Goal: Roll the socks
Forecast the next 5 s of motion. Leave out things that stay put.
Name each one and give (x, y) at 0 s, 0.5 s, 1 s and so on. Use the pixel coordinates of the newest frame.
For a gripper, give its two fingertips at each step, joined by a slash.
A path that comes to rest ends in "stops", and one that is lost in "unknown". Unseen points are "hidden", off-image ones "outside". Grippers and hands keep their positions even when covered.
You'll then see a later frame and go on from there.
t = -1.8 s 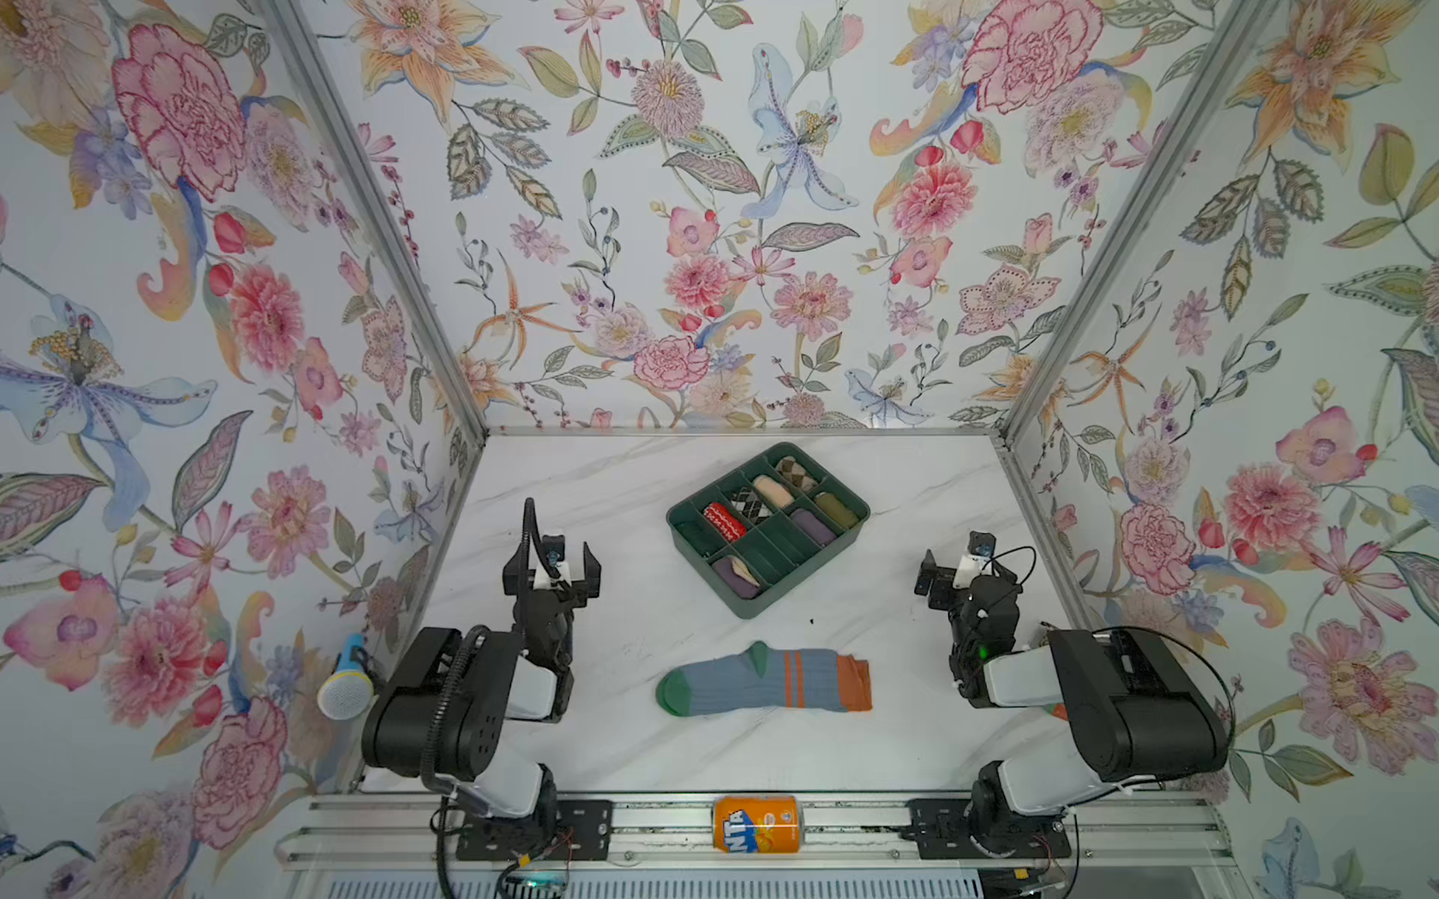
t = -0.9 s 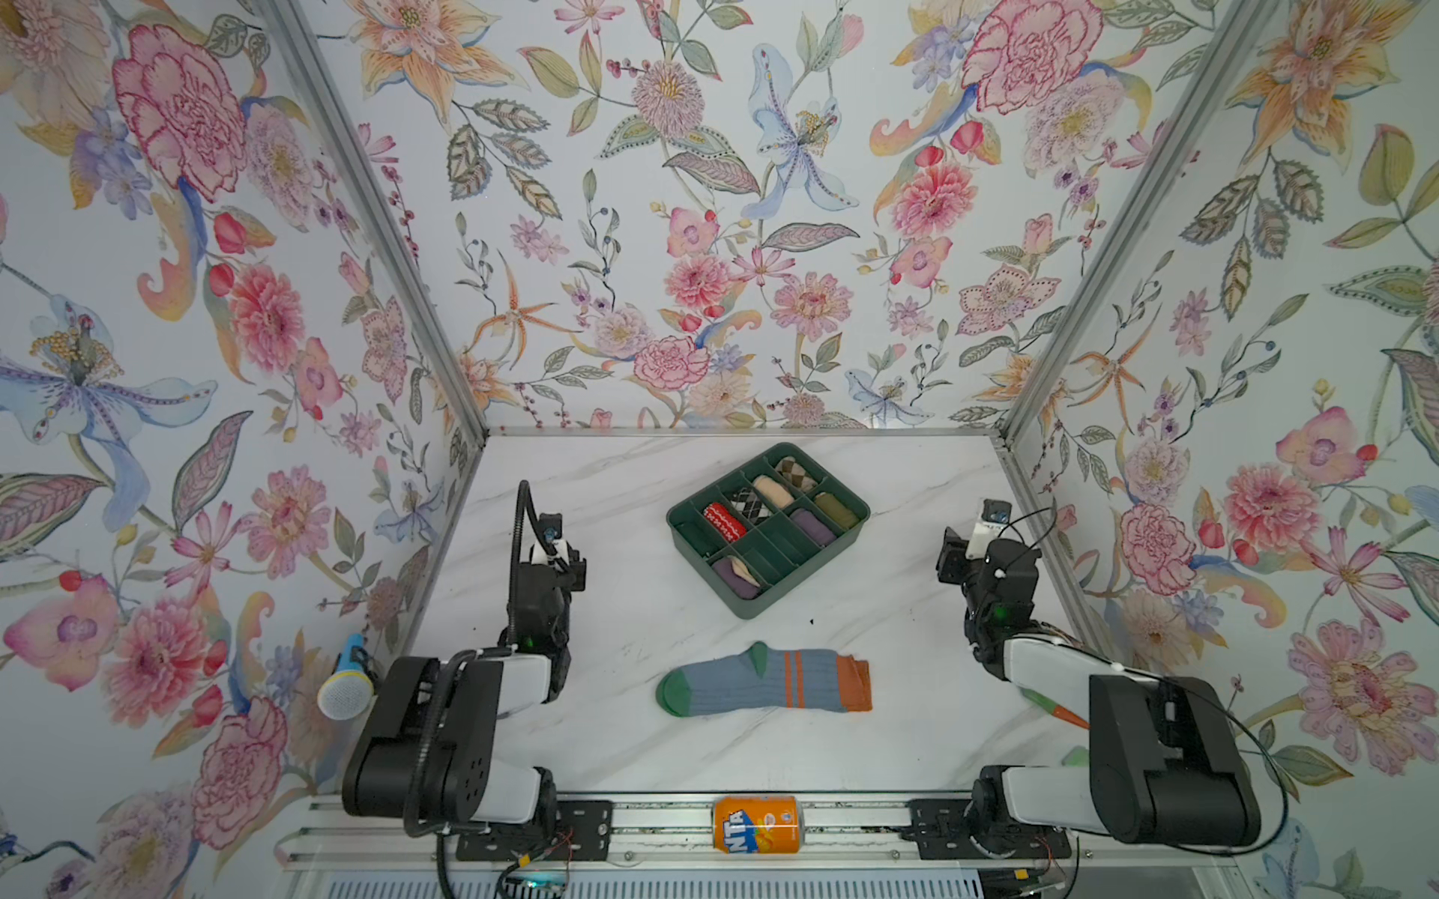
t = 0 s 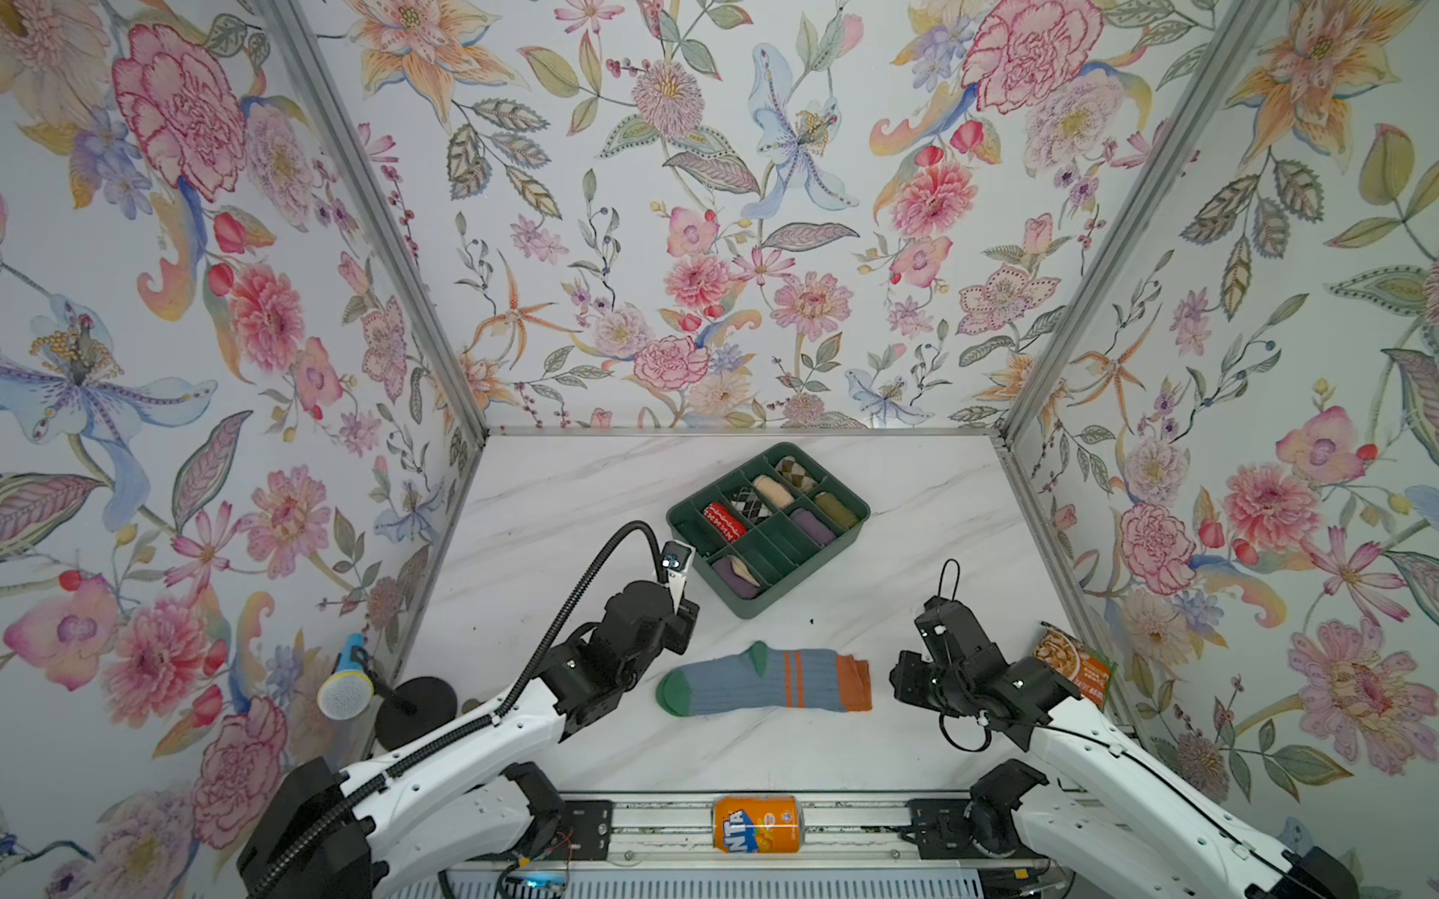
left gripper: (666, 602)/(695, 614) (684, 614)/(704, 627) (686, 615)/(705, 628) (689, 615)/(707, 629) (693, 612)/(711, 626) (696, 611)/(714, 625) (700, 611)/(718, 625) (706, 611)/(721, 626) (714, 611)/(725, 627) (724, 611)/(731, 628) (757, 619)/(756, 636)
right gripper: (893, 670)/(902, 688) (870, 670)/(875, 692) (864, 671)/(867, 688) (859, 673)/(861, 685) (859, 668)/(861, 676) (851, 659)/(853, 668) (831, 656)/(833, 665) (811, 656)/(813, 665) (802, 654)/(804, 663) (801, 647)/(804, 657) (820, 641)/(825, 652)

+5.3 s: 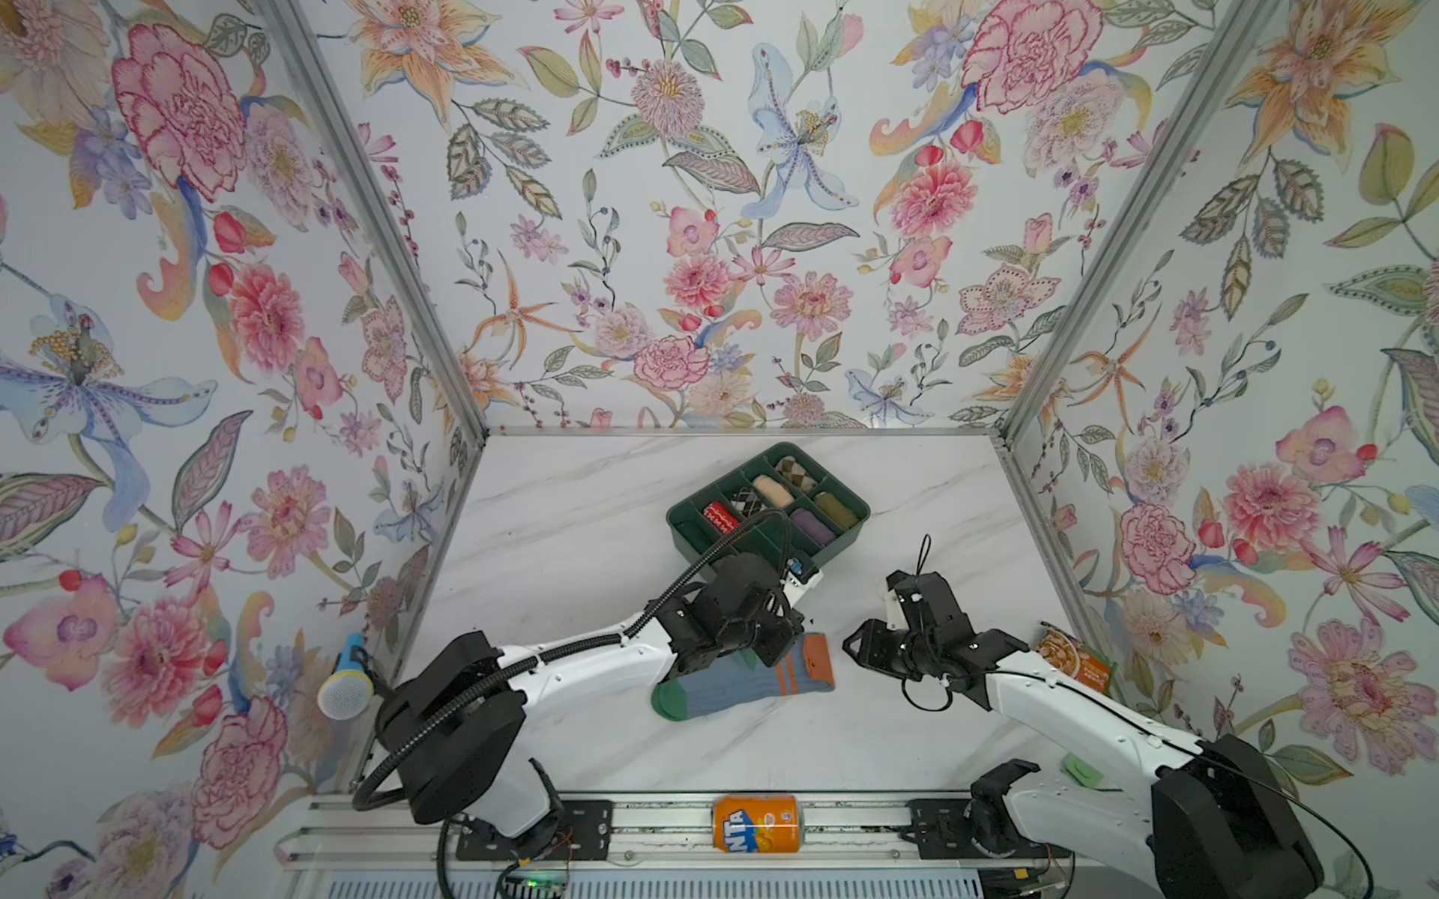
blue sock with green toe and orange cuff: (744, 676) (744, 676) (744, 676) (744, 676) (744, 676) (744, 676) (744, 676) (744, 676) (768, 675) (791, 673) (796, 672)
left gripper: (796, 629)/(787, 647) (818, 659)/(805, 676) (821, 659)/(807, 676) (821, 659)/(807, 676) (821, 659)/(807, 676) (819, 659)/(805, 676) (809, 659)/(796, 676) (805, 659)/(791, 676) (782, 652)/(770, 670) (760, 645)/(748, 663) (742, 641)/(728, 661)
right gripper: (843, 643)/(848, 652) (845, 650)/(850, 659) (839, 652)/(843, 661) (833, 657)/(837, 666) (826, 658)/(831, 667) (820, 654)/(824, 663) (816, 652)/(821, 661) (814, 654)/(818, 663) (826, 651)/(831, 661) (838, 648)/(843, 659) (825, 643)/(830, 654)

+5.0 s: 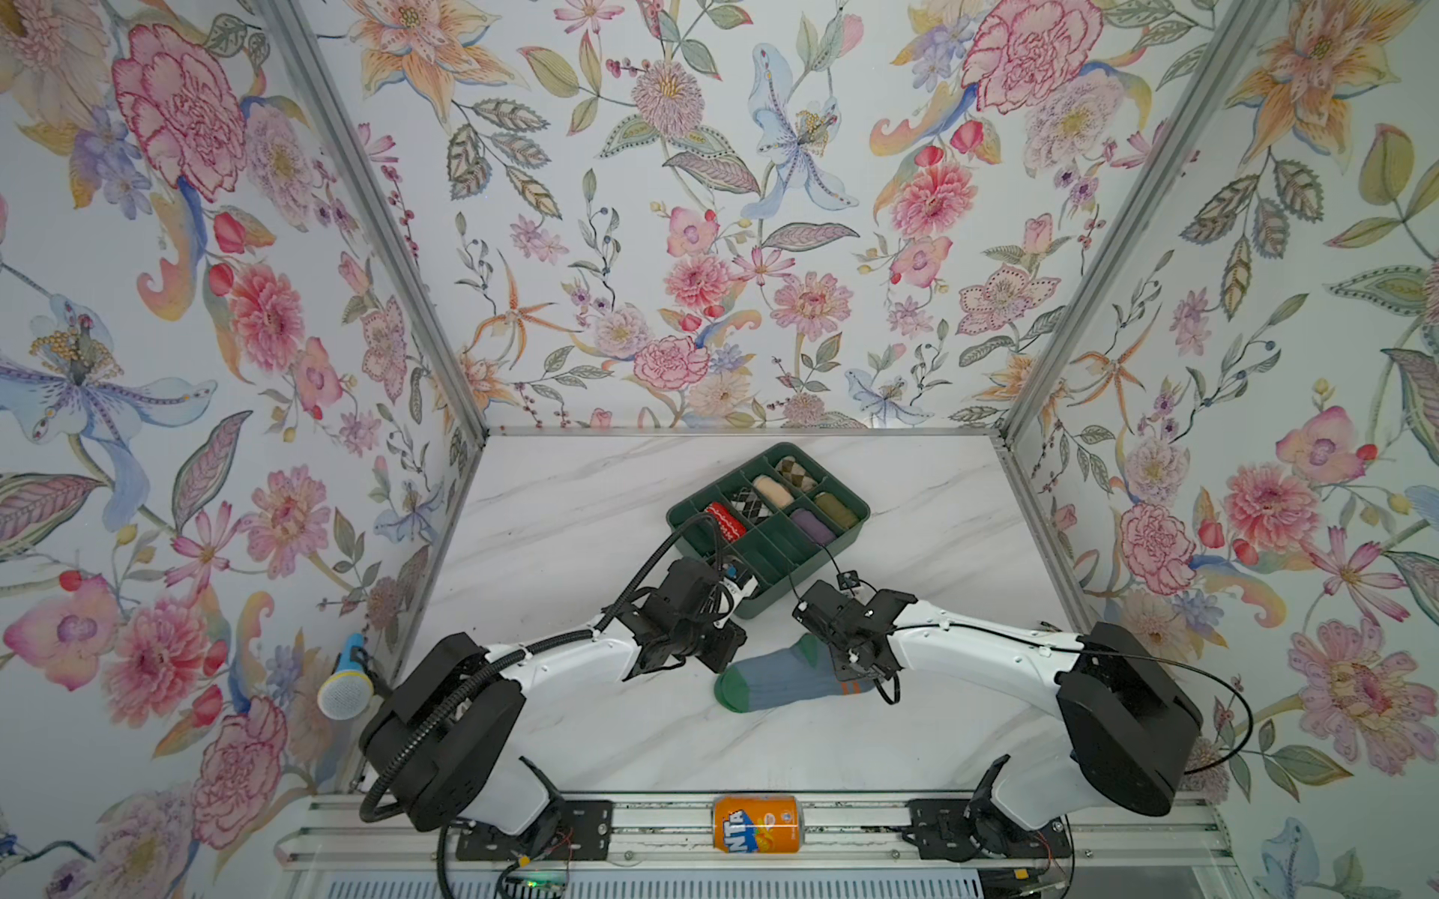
left gripper: (742, 641)/(728, 661) (736, 641)/(723, 661) (735, 641)/(722, 661) (739, 637)/(726, 657) (775, 640)/(759, 661) (827, 653)/(809, 675) (841, 653)/(825, 675) (851, 646)/(835, 669) (856, 641)/(839, 665) (852, 645)/(837, 665) (841, 650)/(829, 668)
right gripper: (825, 643)/(830, 654) (792, 645)/(796, 656) (779, 646)/(783, 657) (815, 638)/(818, 651) (865, 635)/(867, 650) (874, 644)/(877, 659) (867, 648)/(872, 661) (865, 650)/(869, 663) (861, 650)/(865, 663) stops

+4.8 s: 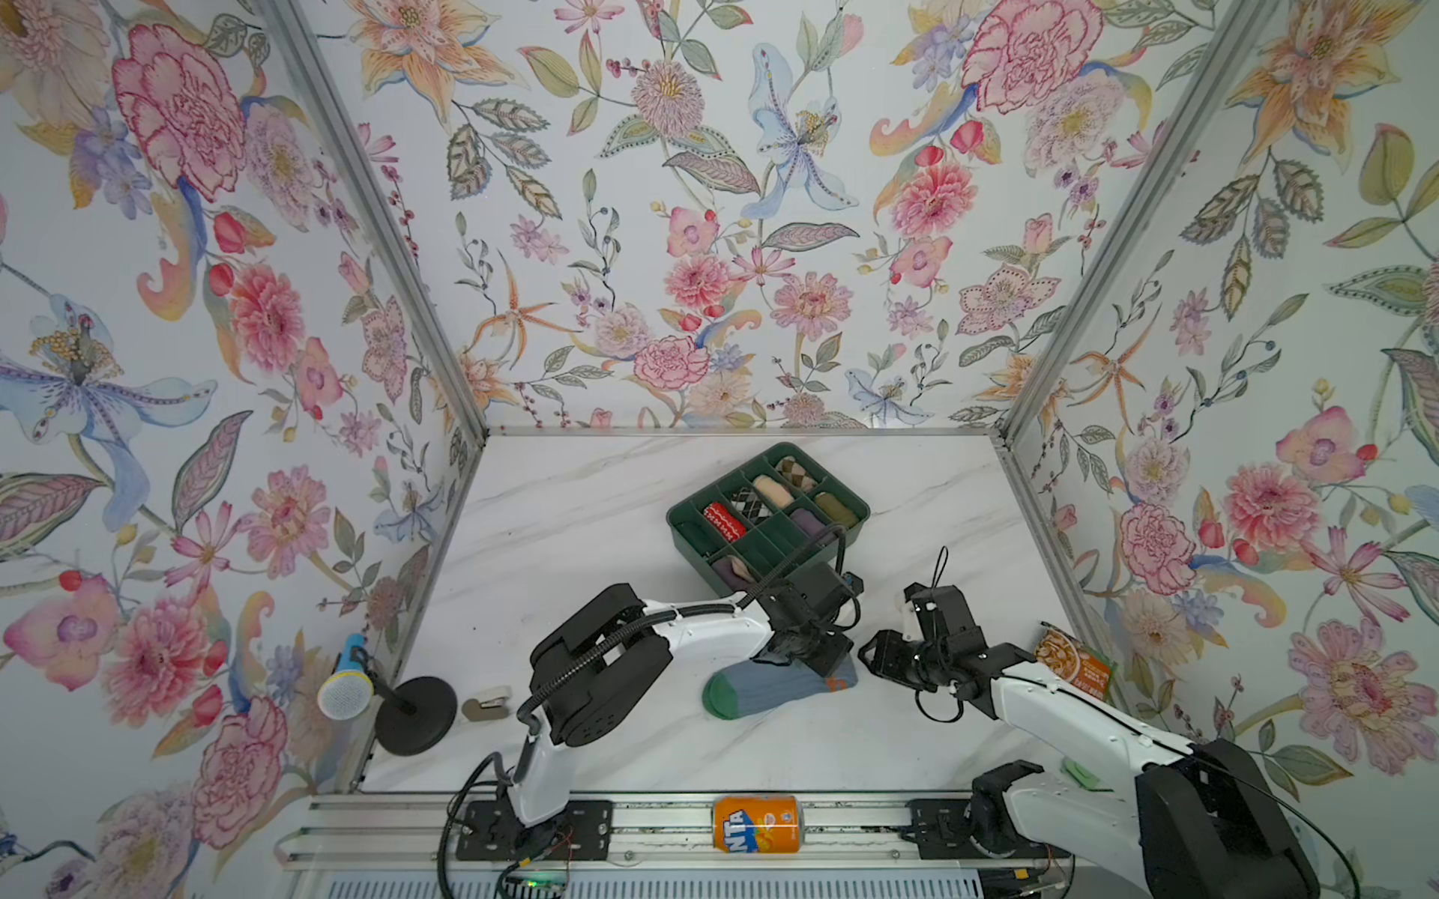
left gripper: (848, 647)/(834, 665) (832, 653)/(820, 671) (826, 655)/(814, 673) (821, 656)/(810, 674) (817, 656)/(806, 673) (815, 654)/(803, 670) (809, 652)/(795, 670) (792, 659)/(779, 678) (780, 650)/(767, 668) (760, 643)/(747, 661) (753, 647)/(740, 665)
right gripper: (857, 650)/(861, 663) (847, 652)/(851, 661) (841, 654)/(845, 663) (835, 657)/(840, 666) (830, 660)/(835, 669) (828, 662)/(833, 671) (832, 659)/(836, 668) (837, 652)/(840, 663) (834, 647)/(839, 659) (827, 643)/(832, 654) (791, 643)/(796, 654)

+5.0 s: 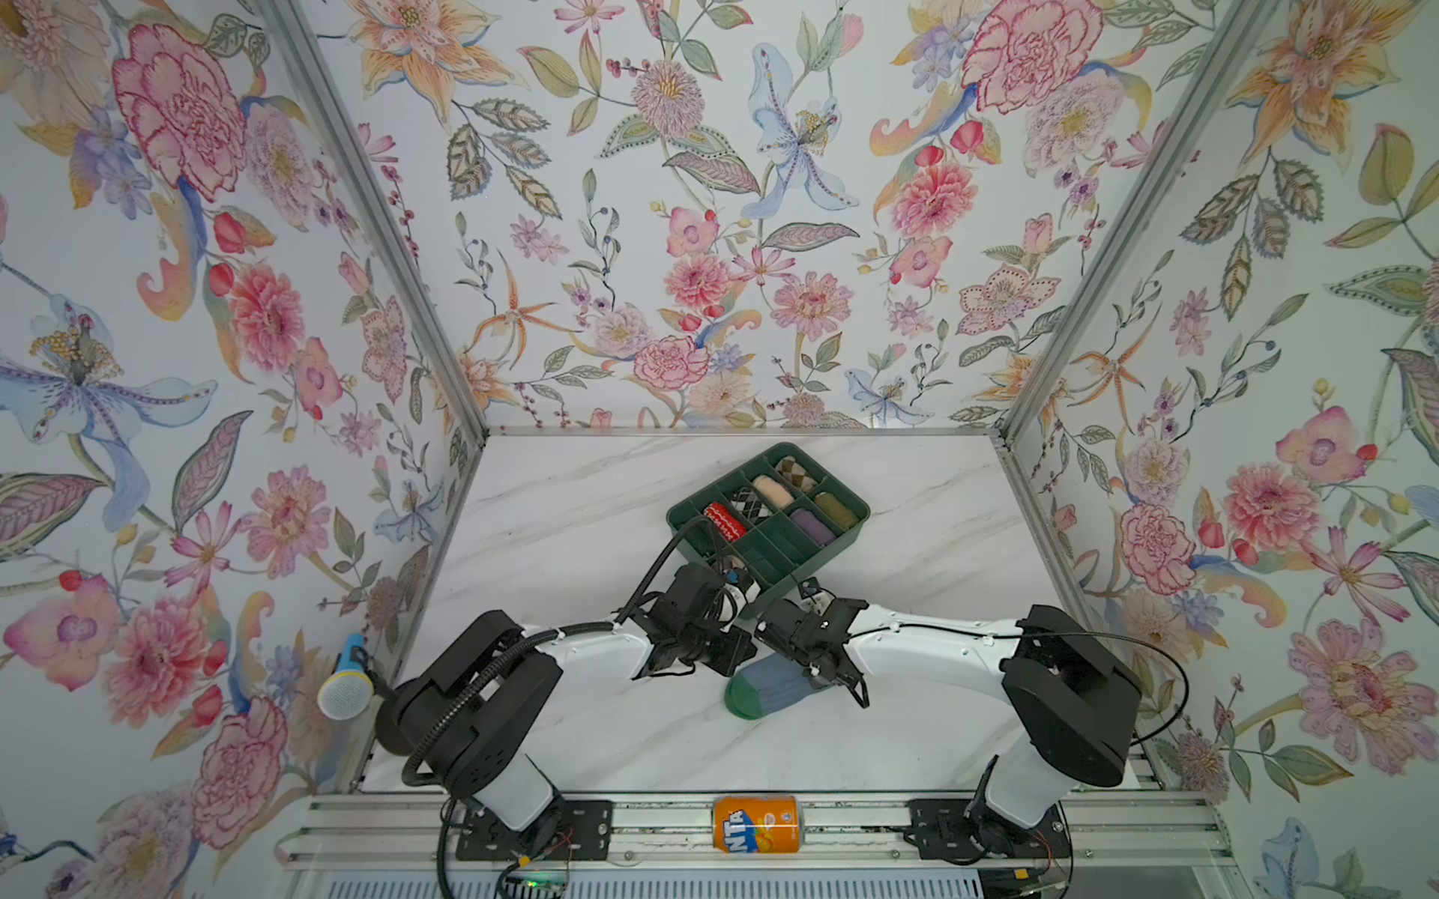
blue sock with green toe and orange cuff: (785, 672) (768, 679) (762, 681) (758, 681) (758, 681) (747, 687) (744, 691) (740, 697) stops
left gripper: (753, 647)/(740, 665) (751, 649)/(737, 667) (759, 644)/(746, 662) (766, 639)/(753, 657) (769, 636)/(755, 654) (756, 638)/(743, 656) (747, 638)/(734, 656) (737, 620)/(726, 638) (728, 591)/(717, 609) (728, 557)/(717, 575) (718, 595)/(706, 614)
right gripper: (791, 643)/(796, 654) (756, 651)/(760, 663) (738, 660)/(742, 671) (729, 665)/(734, 676) (728, 665)/(733, 676) (720, 672)/(725, 683) (715, 681)/(719, 692) (711, 697)/(715, 708) stops

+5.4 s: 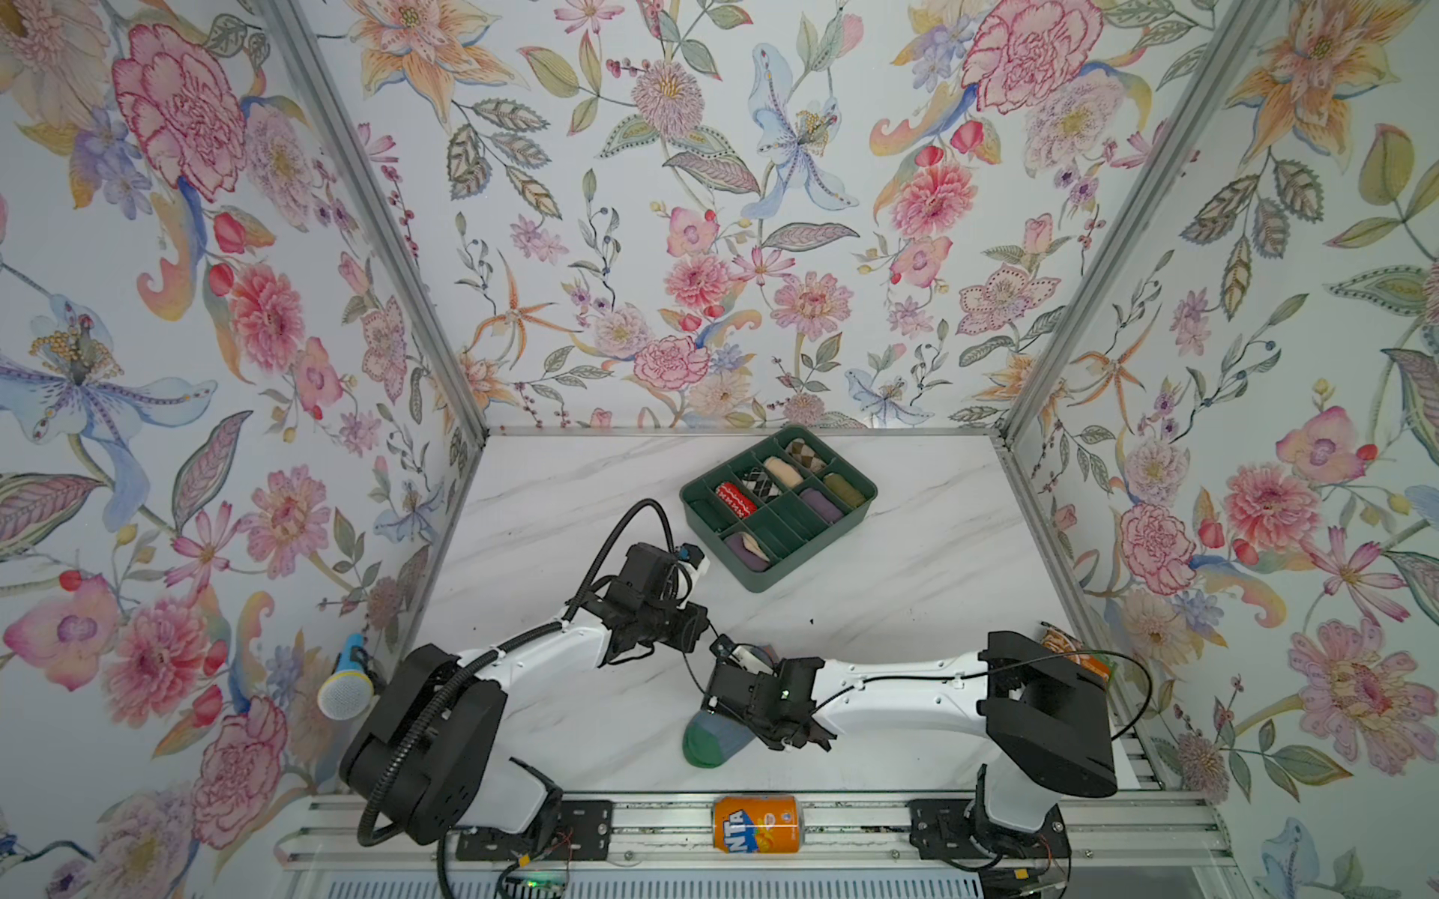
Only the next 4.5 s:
blue sock with green toe and orange cuff: (731, 708) (729, 711) (727, 712) (726, 712) (730, 695) (735, 669) stops
left gripper: (711, 623)/(697, 643) (721, 647)/(706, 669) (726, 668)/(711, 691) (731, 686)/(715, 707) (735, 680)/(721, 700) (734, 656)/(722, 674) (732, 636)/(720, 655) (747, 627)/(734, 647) (773, 633)/(757, 653) (778, 641)/(762, 661)
right gripper: (724, 688)/(731, 699) (735, 685)/(743, 697) (745, 683)/(754, 698) (755, 681)/(763, 697) (763, 674)/(769, 689) (768, 663)/(773, 679) (770, 653)/(775, 669) stops

